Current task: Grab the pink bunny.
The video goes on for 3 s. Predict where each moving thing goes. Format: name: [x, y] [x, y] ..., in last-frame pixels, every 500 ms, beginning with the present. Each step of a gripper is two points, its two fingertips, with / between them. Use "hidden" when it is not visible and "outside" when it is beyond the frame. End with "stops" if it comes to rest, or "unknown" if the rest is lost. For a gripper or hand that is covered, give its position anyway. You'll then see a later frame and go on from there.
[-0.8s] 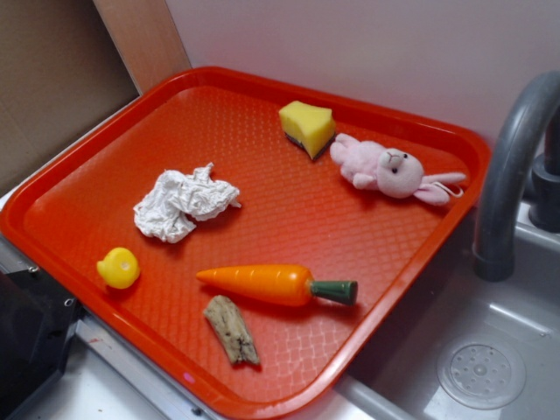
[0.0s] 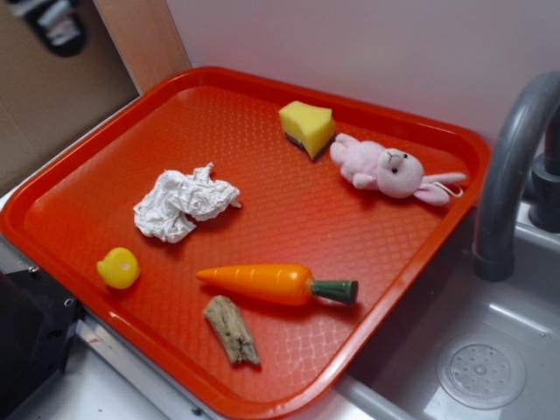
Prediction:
pink plush bunny: [391, 171] [391, 171] [391, 171] [391, 171] [381, 165] [357, 152] [343, 144]
robot's right gripper: [62, 5]/[87, 35] [258, 12]/[262, 58] [348, 89]/[333, 134] [370, 139]/[345, 185] [394, 151]/[380, 200] [408, 173]/[400, 212] [302, 129]/[316, 156]

